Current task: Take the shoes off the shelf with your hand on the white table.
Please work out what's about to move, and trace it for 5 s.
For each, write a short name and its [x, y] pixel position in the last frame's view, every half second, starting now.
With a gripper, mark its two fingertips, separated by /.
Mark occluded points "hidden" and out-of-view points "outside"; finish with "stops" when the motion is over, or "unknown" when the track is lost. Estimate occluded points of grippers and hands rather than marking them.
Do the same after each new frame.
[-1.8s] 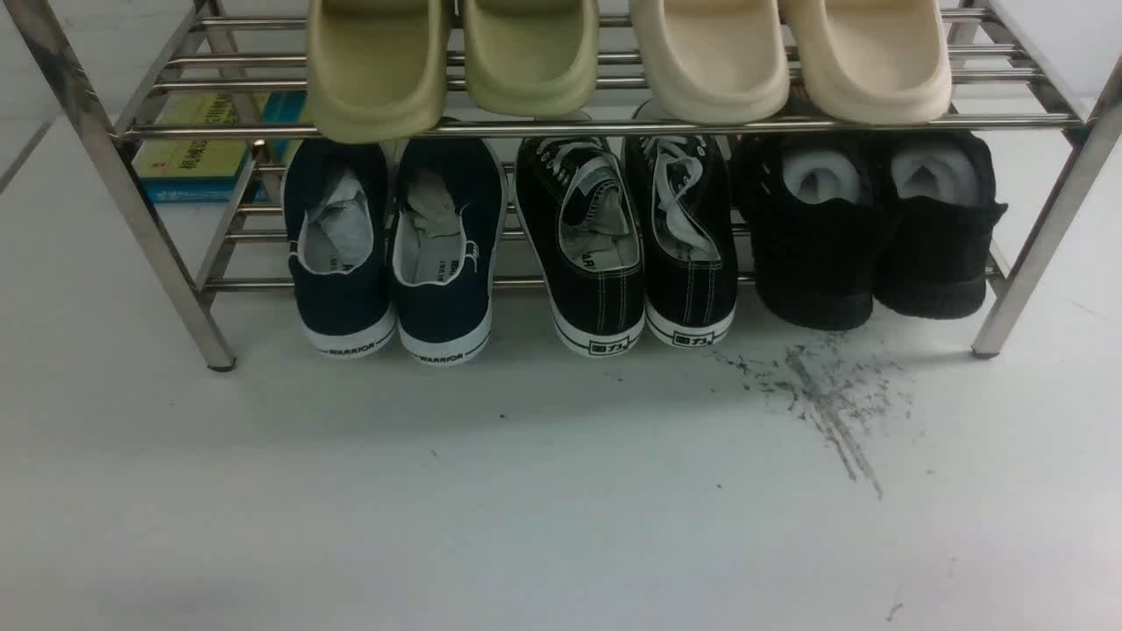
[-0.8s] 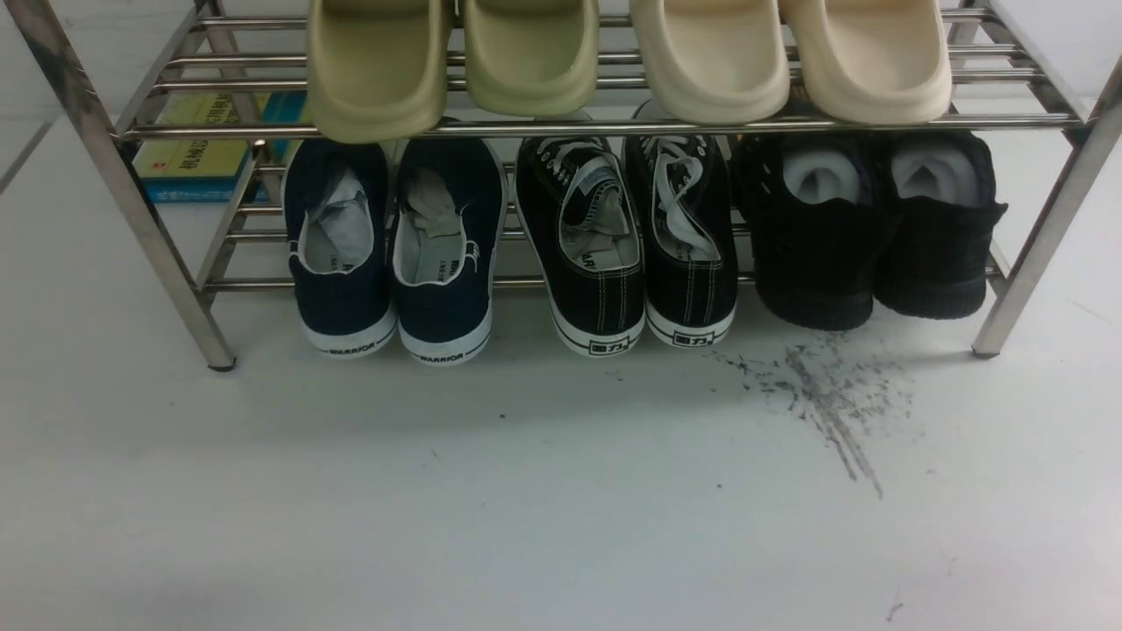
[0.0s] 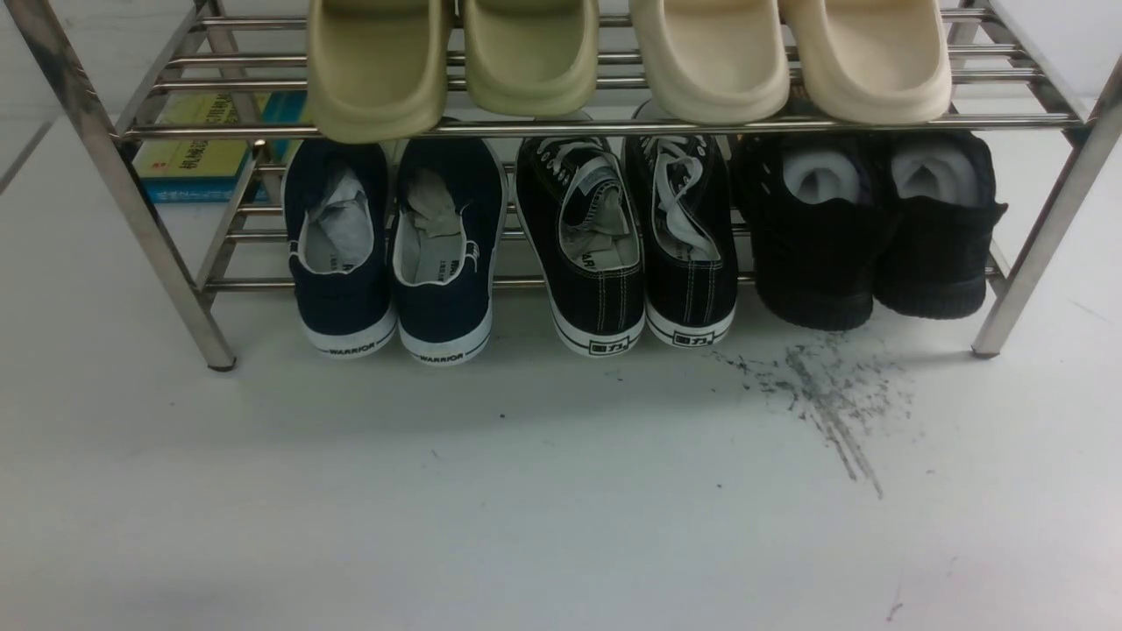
navy slip-on shoe: [342, 244] [342, 244] [342, 244] [342, 244] [342, 244] [342, 244] [342, 244] [342, 244] [296, 249] [144, 312] [229, 464]
robot's left gripper: outside outside/[36, 626] outside/[56, 613] outside [203, 364]/[212, 359] [223, 265]/[281, 246] [266, 260]/[322, 247] [277, 265]/[314, 257] [253, 264]/[259, 263] [65, 263]/[73, 261] [166, 512]/[173, 510]

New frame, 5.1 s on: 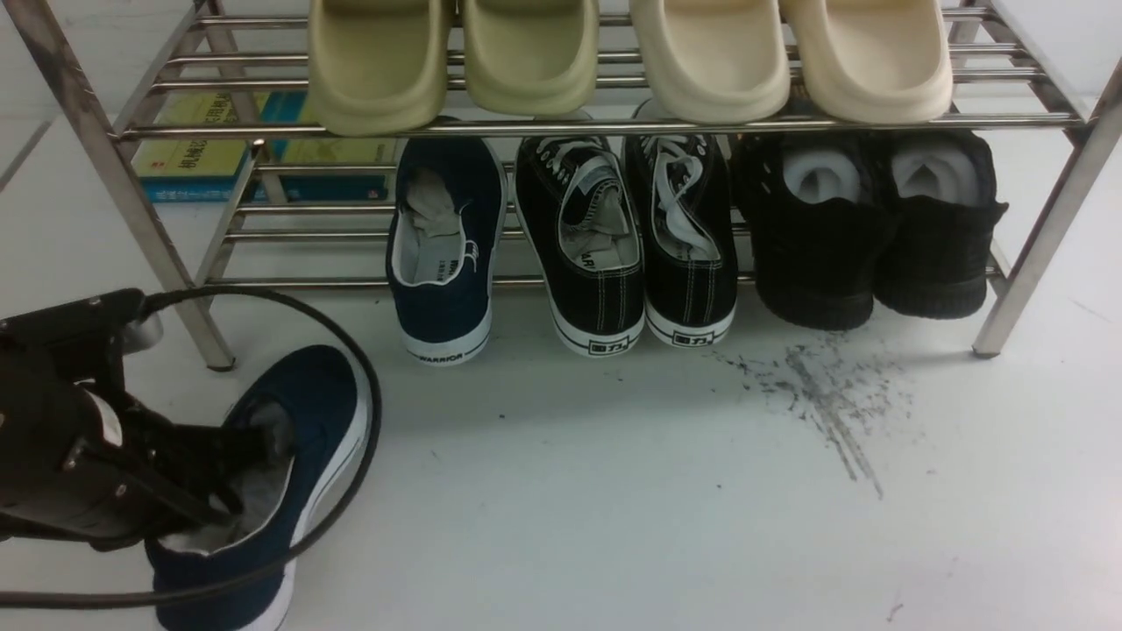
navy slip-on shoe: [260, 498] [330, 503] [425, 511] [521, 519] stops
navy slip-on shoe: [447, 244] [447, 244] [447, 244] [447, 244] [447, 240] [447, 240] [447, 240] [447, 240] [441, 241] [413, 244] [463, 286]
robot's left gripper: [186, 506]/[193, 504] [283, 531]/[289, 529] [455, 587]/[463, 587] [486, 569]/[494, 569] [456, 568]/[509, 572] [343, 410]/[440, 410] [296, 261]/[384, 237] [349, 268]/[424, 251] [359, 274]/[422, 255] [372, 265]/[376, 264] [374, 264]/[380, 263]

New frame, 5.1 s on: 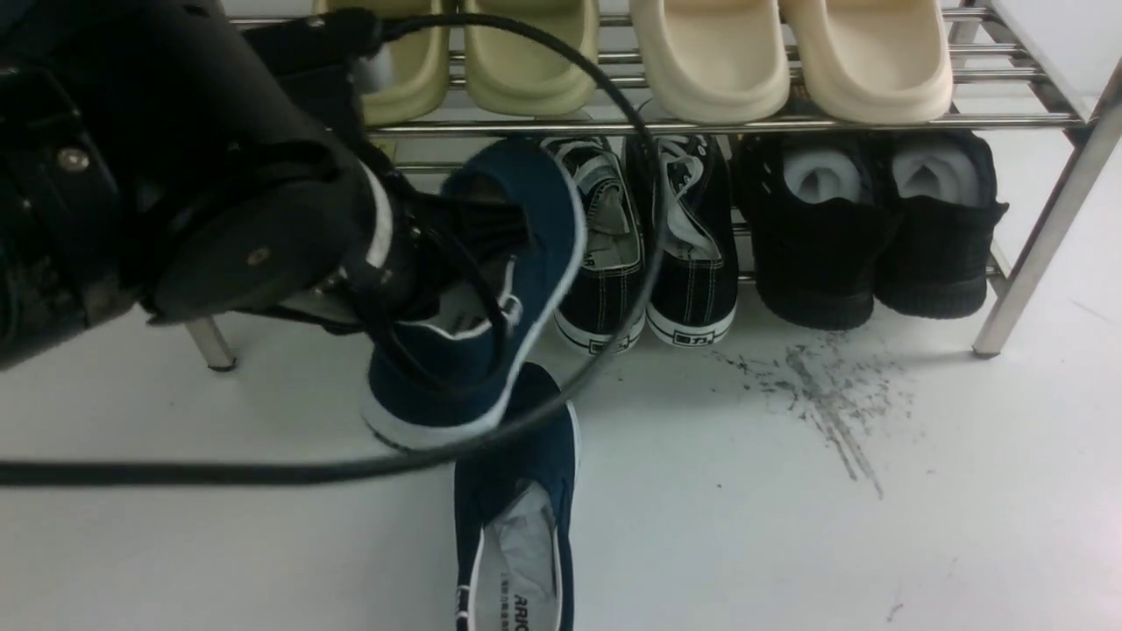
navy slip-on shoe: [477, 294] [597, 383] [636, 415] [645, 427] [664, 429] [664, 457] [666, 438] [697, 470] [724, 542] [691, 521] [668, 520]
robot's left gripper: [410, 279]/[415, 278] [561, 393]/[567, 392] [552, 346]/[559, 345] [562, 395]/[569, 393] [607, 484]/[613, 480] [620, 540]/[629, 537] [625, 553]/[636, 550] [625, 487]/[639, 484] outside [649, 571]/[663, 566] [636, 573]/[648, 568]

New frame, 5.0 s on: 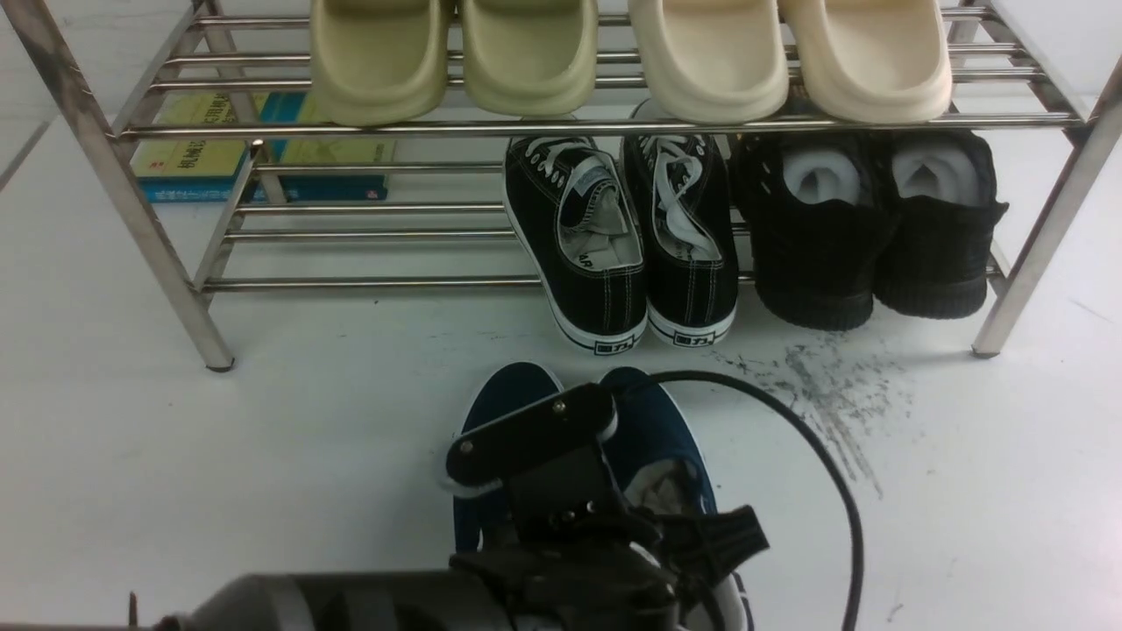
robot's left gripper: [633, 570]/[646, 565] [636, 573]/[660, 563] [572, 530]/[645, 506] [265, 409]/[283, 405] [97, 599]/[97, 599] [276, 506]/[278, 507] [248, 494]/[252, 495] [240, 607]/[246, 611] [158, 579]/[167, 584] [56, 594]/[67, 594] [52, 629]/[66, 629]

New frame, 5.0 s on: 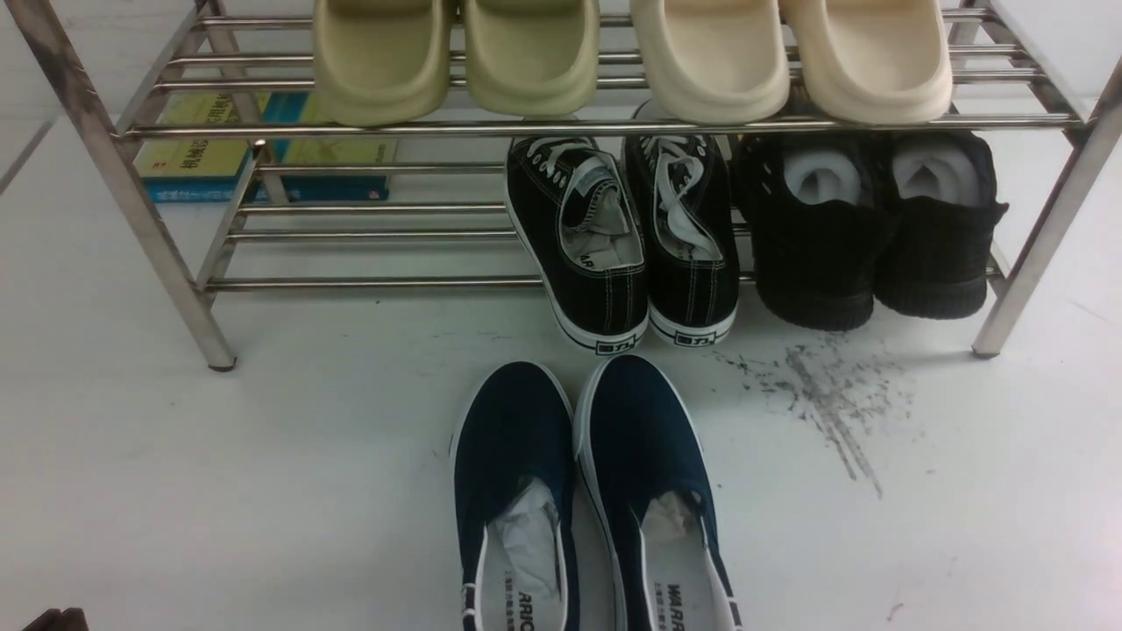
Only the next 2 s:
robot's left gripper: [52, 629]/[66, 629] outside outside outside outside

